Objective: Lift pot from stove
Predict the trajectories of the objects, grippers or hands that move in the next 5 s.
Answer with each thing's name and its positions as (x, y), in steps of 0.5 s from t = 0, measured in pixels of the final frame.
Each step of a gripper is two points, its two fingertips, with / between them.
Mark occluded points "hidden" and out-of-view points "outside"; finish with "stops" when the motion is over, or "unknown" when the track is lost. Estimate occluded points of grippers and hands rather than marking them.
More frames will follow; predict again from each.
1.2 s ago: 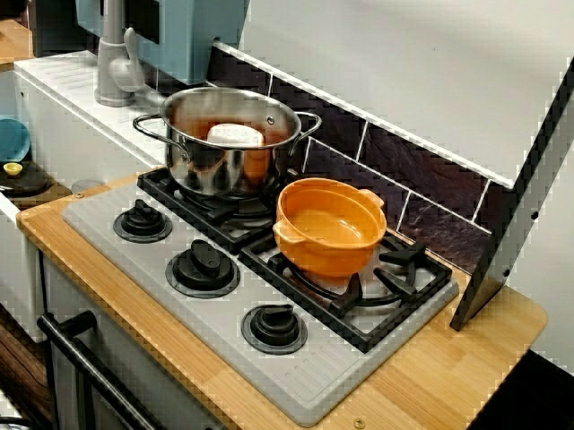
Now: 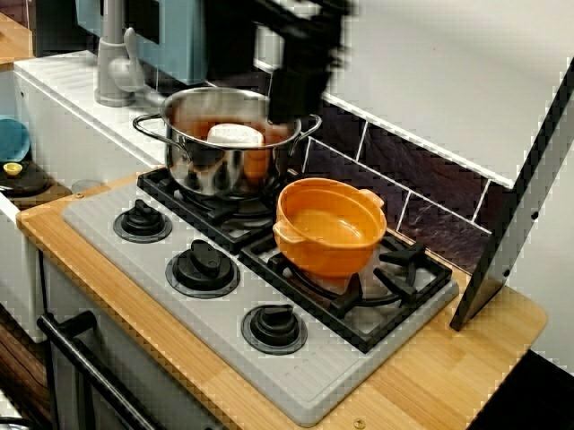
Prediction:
black robot gripper: (228, 76)/(284, 122) (283, 110)/(329, 157) (337, 143)/(373, 192) (342, 187)/(371, 236) (361, 230)/(389, 277) (356, 203)/(380, 247) (346, 202)/(370, 245) (337, 207)/(361, 249) (331, 215)/(355, 258) (322, 224)/(347, 268) (316, 227)/(340, 271)

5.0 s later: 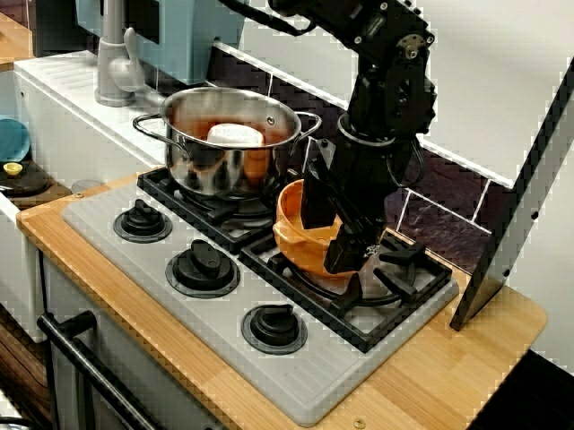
orange pot: (330, 227) (311, 210) (290, 183) (270, 157) (271, 126) (277, 95) (280, 62) (283, 32) (286, 12) (270, 4) (259, 1)
steel pot with two handles: (230, 143) (228, 142) (223, 138) (217, 134) stops
black robot gripper: (316, 227)/(340, 271) (309, 215)/(323, 246) (298, 185)/(312, 213) (287, 156)/(301, 180) (289, 118)/(305, 143) (295, 79)/(314, 104) (298, 40)/(320, 65) (300, 9)/(324, 34) outside outside outside

